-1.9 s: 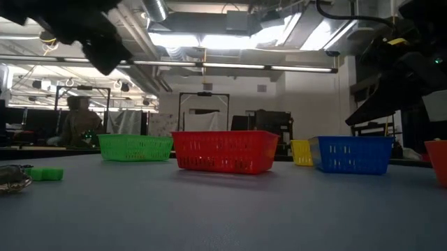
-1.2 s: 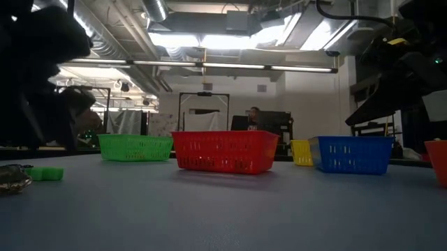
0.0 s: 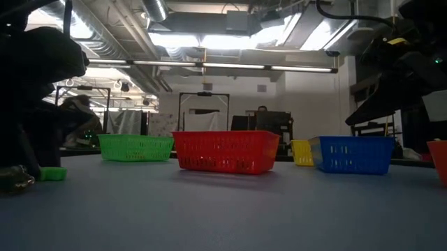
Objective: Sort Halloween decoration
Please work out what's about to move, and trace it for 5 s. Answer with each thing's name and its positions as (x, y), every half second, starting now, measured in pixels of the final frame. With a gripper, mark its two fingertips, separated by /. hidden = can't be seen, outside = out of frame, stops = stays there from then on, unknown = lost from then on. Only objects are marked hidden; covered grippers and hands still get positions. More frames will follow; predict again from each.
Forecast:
green plastic toy: (47, 174) (50, 174) (70, 165) (120, 120) (170, 75) (191, 58) (193, 57) (194, 55) (196, 54) stops
robot's left gripper: (52, 180)/(30, 182) (49, 181)/(35, 182) (62, 169)/(55, 170) (131, 114)/(128, 112) (188, 63)/(189, 60) (194, 66)/(195, 63) (194, 64)/(194, 61) (195, 61)/(195, 58) (199, 59)/(200, 56) stops
robot's right gripper: (348, 119)/(345, 122) (344, 112)/(341, 116) (336, 97)/(333, 104) (311, 39)/(309, 55) (284, 37)/(285, 60) (219, 23)/(225, 47) (198, 41)/(208, 62) stops

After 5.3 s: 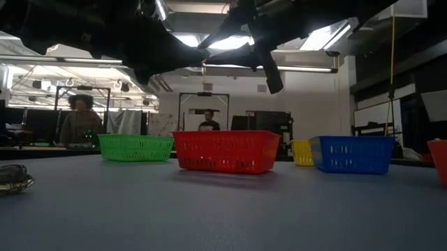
green plastic toy: (200, 54) (200, 55) (200, 63) (208, 77) (314, 89) (408, 89) hidden hidden hidden hidden hidden
robot's left gripper: (201, 60)/(202, 58) (201, 60)/(202, 58) (201, 62)/(202, 56) (200, 66)/(200, 52) (199, 68)/(197, 54) (196, 70)/(194, 57) (196, 70)/(194, 57) (192, 65)/(187, 48) (139, 46)/(106, 15) (61, 116)/(2, 90) (50, 183)/outside
robot's right gripper: (199, 45)/(206, 59) (202, 50)/(204, 54) (201, 50)/(203, 54) (204, 63)/(206, 67) (287, 74)/(287, 80) (430, 70)/(427, 78) outside outside outside outside outside

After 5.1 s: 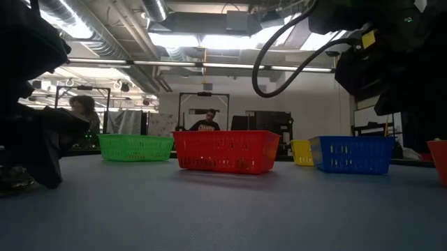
shiny metallic ornament: (13, 180) (23, 178) hidden hidden hidden hidden hidden hidden hidden hidden hidden
robot's left gripper: (48, 191)/outside (41, 196)/outside (47, 191)/(26, 192) (48, 190)/(30, 191) (51, 188)/(33, 188) (51, 187)/(34, 188) (54, 186)/(37, 187) (56, 186)/(40, 186) (57, 186)/(42, 186) (62, 184)/(47, 185) (64, 184)/(50, 184)

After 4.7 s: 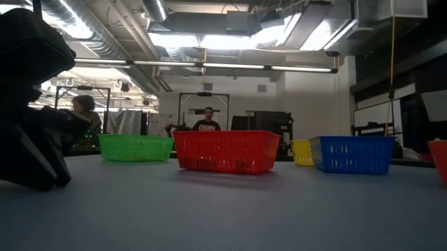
robot's left gripper: (64, 184)/(50, 184) (64, 184)/(50, 184) (64, 184)/(50, 184) (64, 183)/(49, 184) (64, 183)/(49, 183) (84, 144)/(72, 140) outside outside (96, 37)/(93, 34) (110, 56)/(109, 54) (117, 55)/(115, 53)
robot's right gripper: outside outside outside outside (303, 53)/(285, 51) (203, 97)/(201, 93) (203, 107)/(202, 103) (203, 110)/(203, 106) stops

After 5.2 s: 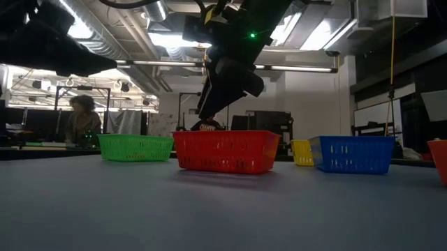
robot's right gripper: (202, 113)/(201, 105) (201, 112)/(200, 102) (215, 24)/(212, 24) outside (362, 47)/(357, 52) (356, 28)/(352, 40) (351, 23)/(341, 36) (362, 36)/(352, 48) (356, 60)/(346, 69) (356, 66)/(345, 75) (356, 66)/(345, 75)

